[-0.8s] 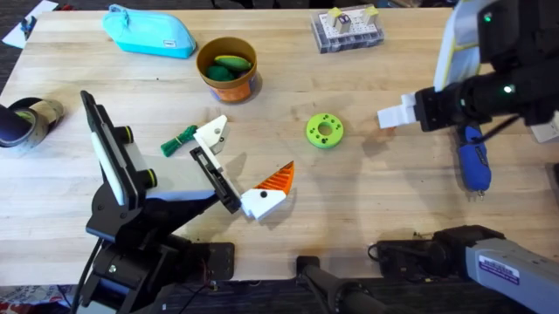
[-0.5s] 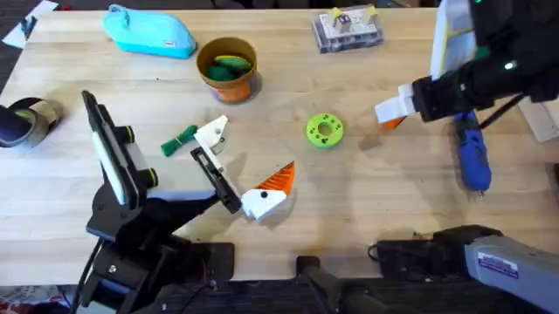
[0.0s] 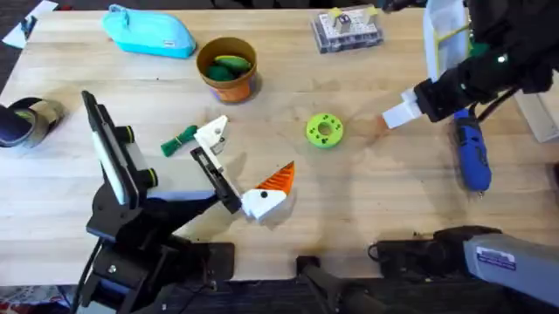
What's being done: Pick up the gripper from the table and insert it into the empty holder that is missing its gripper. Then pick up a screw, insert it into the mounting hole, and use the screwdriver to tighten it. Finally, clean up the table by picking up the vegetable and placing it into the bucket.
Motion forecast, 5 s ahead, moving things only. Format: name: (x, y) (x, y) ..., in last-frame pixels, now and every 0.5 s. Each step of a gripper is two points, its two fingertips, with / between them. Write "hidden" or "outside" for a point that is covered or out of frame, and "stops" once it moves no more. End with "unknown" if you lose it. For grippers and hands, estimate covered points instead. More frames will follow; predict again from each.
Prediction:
orange gripper finger: (390, 121) (390, 120) (393, 115) (391, 72) (354, 66) (292, 109) (274, 125) (258, 136) (253, 134) (247, 131) (242, 130)
robot's right gripper: (392, 119)/(427, 101) (391, 120)/(411, 110) (401, 117)/(401, 117) (415, 53)/(415, 53) (361, 63)/(361, 63) (280, 121)/(280, 121) (272, 125)/(272, 125) (258, 133)/(258, 133) (251, 134)/(251, 134) (243, 125)/(243, 125) (241, 126)/(241, 126)

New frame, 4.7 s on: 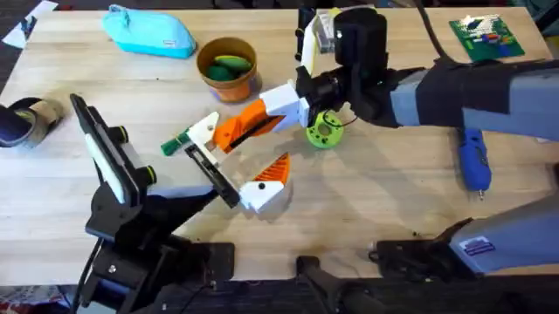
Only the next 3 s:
orange gripper finger: (245, 130) (240, 129) (236, 129) (233, 127) (231, 126) (231, 125) (234, 128)
robot's right gripper: (243, 125)/(243, 125) (239, 125)/(239, 125) (227, 125)/(227, 125) (226, 124)/(226, 124) (223, 121)/(223, 121) (220, 120)/(222, 122) (212, 115)/(221, 126)

